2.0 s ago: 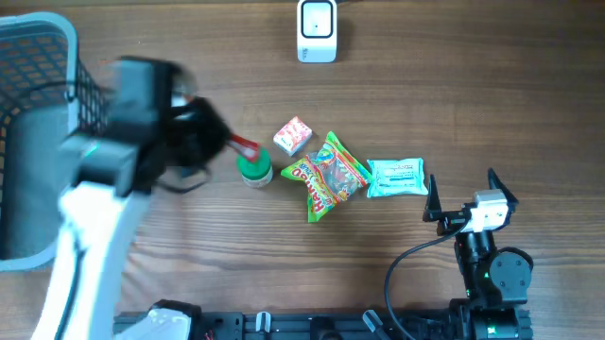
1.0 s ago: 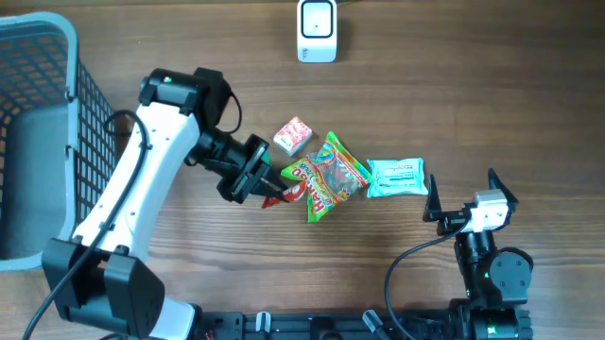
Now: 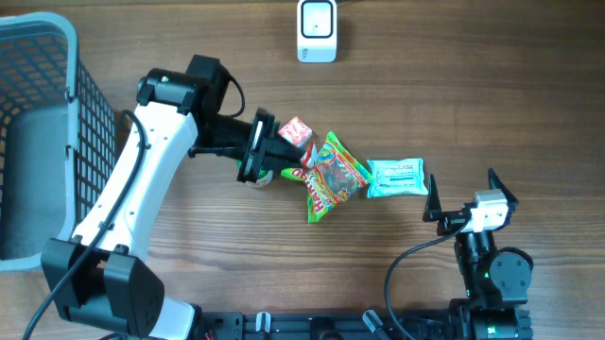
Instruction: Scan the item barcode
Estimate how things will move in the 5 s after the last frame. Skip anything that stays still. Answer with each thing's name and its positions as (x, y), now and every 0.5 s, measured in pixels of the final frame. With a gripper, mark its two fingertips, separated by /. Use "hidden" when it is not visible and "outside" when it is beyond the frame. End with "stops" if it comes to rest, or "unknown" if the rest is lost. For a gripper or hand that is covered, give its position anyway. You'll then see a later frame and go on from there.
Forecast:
red Nescafe stick sachet: (309, 156) (306, 151) (307, 156) (299, 152) (290, 119) (298, 88) (312, 68) (328, 50) (338, 52) (362, 70) (417, 112)
robot's left gripper: (314, 159)/(314, 159) (316, 151)/(316, 151) (315, 159)/(315, 159) (313, 163)/(313, 163) (283, 106)/(283, 106) (298, 77)/(298, 77) (303, 29)/(303, 29) (327, 35)/(327, 35) (333, 38)/(333, 38) (356, 58)/(356, 58) (441, 117)/(443, 117)

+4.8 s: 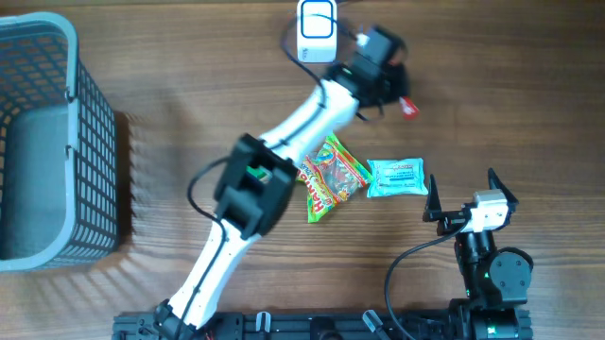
red Nescafe stick sachet: (401, 94) (436, 133) (441, 138) (441, 138) (441, 138) (441, 138) (441, 138) (441, 138) (436, 137) (500, 143) (554, 157)
robot's left gripper: (409, 90)/(409, 90) (440, 124)/(470, 123) (362, 81)/(409, 81) (295, 3)/outside outside outside (40, 40)/(123, 12) outside/(84, 36) (2, 65)/(88, 36) outside/(5, 117) outside/(2, 165)
robot's right gripper: (432, 176)/(487, 170) (432, 176)/(487, 170) (434, 175)/(489, 170) (435, 179)/(487, 165) (383, 214)/(422, 177) (393, 199)/(439, 162) (408, 128)/(449, 131) (413, 136)/(455, 141) (432, 144)/(438, 145) (500, 148)/(500, 148) (568, 166)/(577, 175)

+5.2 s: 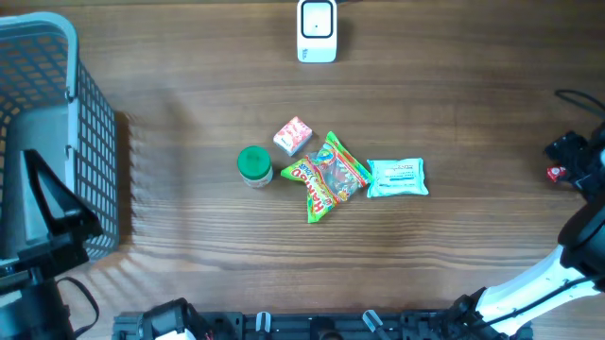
green Haribo candy bag: (327, 177) (327, 177) (327, 177) (327, 177) (326, 178) (325, 178) (304, 174) (283, 170) (262, 166) (263, 170) (264, 174)
robot's left gripper: outside/(24, 149) outside/(91, 151) outside/(79, 145) (3, 180)/(108, 205) (28, 274)/(147, 334) outside outside outside outside outside outside
robot's right gripper: (555, 157)/(587, 191) (494, 108)/(528, 141) (360, 153)/(404, 154) (299, 180)/(333, 168) (299, 192)/(329, 179) (305, 194)/(328, 183) (326, 206)/(327, 206) (295, 187)/(296, 187) (264, 174)/(263, 174) (270, 185)/(269, 184) (272, 188)/(271, 186)

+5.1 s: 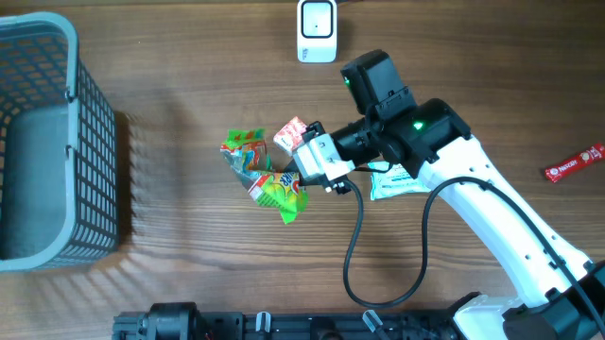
green Haribo candy bag: (264, 175) (262, 174) (277, 213) (289, 258) (289, 258) (289, 258) (280, 260) (262, 254) (258, 246) (262, 221) (264, 204)
robot's right gripper: (272, 185)/(271, 183) (270, 186)/(269, 184) (270, 189)/(270, 189) (253, 157)/(284, 175) (287, 209)/(326, 221) (288, 259)/(326, 279) (283, 264)/(321, 289) (276, 268)/(277, 269) (272, 255)/(273, 256) (280, 232)/(281, 233) (267, 188)/(267, 189)

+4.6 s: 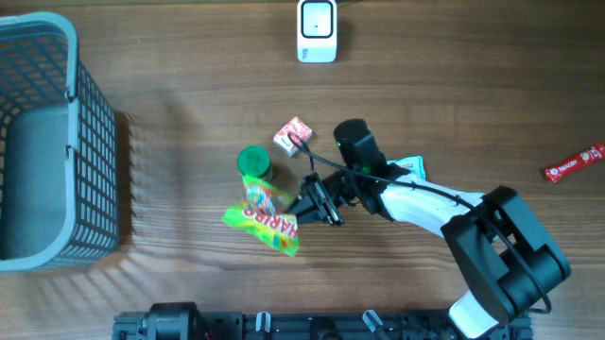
green Haribo candy bag: (263, 215) (264, 201) (266, 187) (267, 176) (264, 173) (263, 133) (283, 37) (270, 11) (337, 34) (403, 56) (469, 78)
robot's left gripper: outside outside outside outside outside outside outside/(41, 330) outside/(47, 296) outside/(41, 299) outside/(45, 316) outside/(73, 305)
robot's right gripper: (277, 221)/(277, 222) (270, 188)/(270, 188) (272, 195)/(271, 193) (264, 155)/(264, 154) (262, 164)/(262, 163) (266, 142)/(267, 142) (289, 33)/(289, 34) (277, 27)/(277, 28) (285, 28)/(285, 29) (336, 64)/(337, 65) (485, 92)/(485, 93)

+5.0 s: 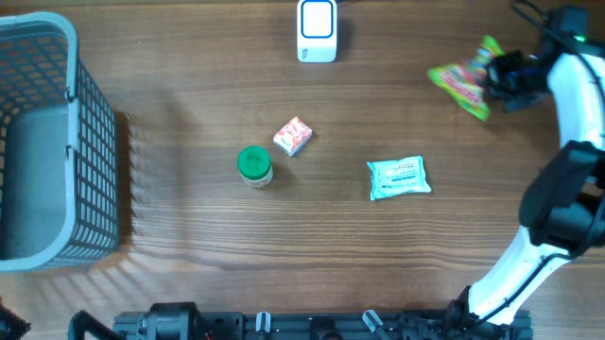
green Haribo candy bag: (469, 78) (538, 138) (566, 161) stops
light blue wipes packet: (399, 178) (399, 178) (398, 178) (397, 178) (395, 178) (359, 177) (323, 177) (289, 185) (278, 169) (283, 135) (302, 90)
robot's left gripper: outside/(73, 305) outside/(82, 289) (22, 253)/(108, 265) (82, 234)/(149, 233) (96, 230)/(159, 225) (94, 232)/(156, 224) (102, 238)/(163, 229) (106, 241)/(165, 231) (113, 248)/(171, 237) (115, 250)/(173, 239) (120, 257)/(176, 245)
robot's right gripper: (485, 92)/(485, 93) (572, 144)/(583, 183) (481, 73)/(519, 107) (360, 145)/(398, 158) (367, 171)/(395, 182) (389, 179)/(391, 179) (319, 170)/(321, 170) (290, 200)/(289, 199) (276, 171)/(276, 170) (276, 156)/(277, 155) (311, 93)/(313, 93)

